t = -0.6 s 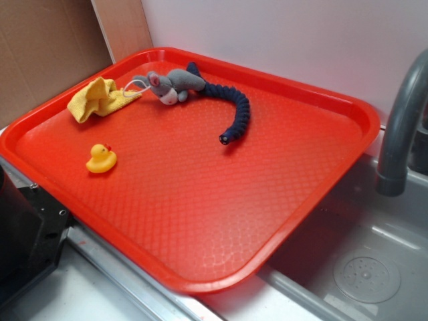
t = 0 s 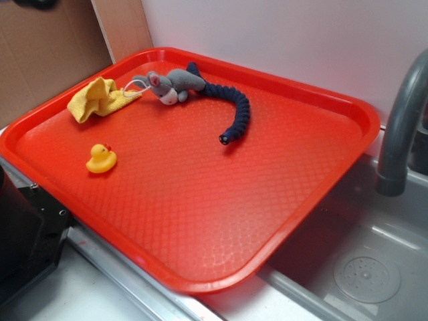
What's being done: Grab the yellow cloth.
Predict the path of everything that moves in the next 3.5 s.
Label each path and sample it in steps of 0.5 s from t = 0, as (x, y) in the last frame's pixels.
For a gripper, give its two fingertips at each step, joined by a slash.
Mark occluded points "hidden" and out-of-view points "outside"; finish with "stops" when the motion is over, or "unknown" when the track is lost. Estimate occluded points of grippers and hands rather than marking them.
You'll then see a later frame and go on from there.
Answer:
yellow cloth: (100, 99) (100, 99) (100, 99) (98, 96) (85, 81) (72, 65) (90, 48) (154, 28)
robot's right gripper: outside/(40, 5) (49, 42)/(96, 32) (65, 66)/(107, 45) (74, 106)/(116, 93) (86, 112)/(115, 106) (75, 76)/(94, 76) (74, 9)/(93, 14) outside/(177, 7)

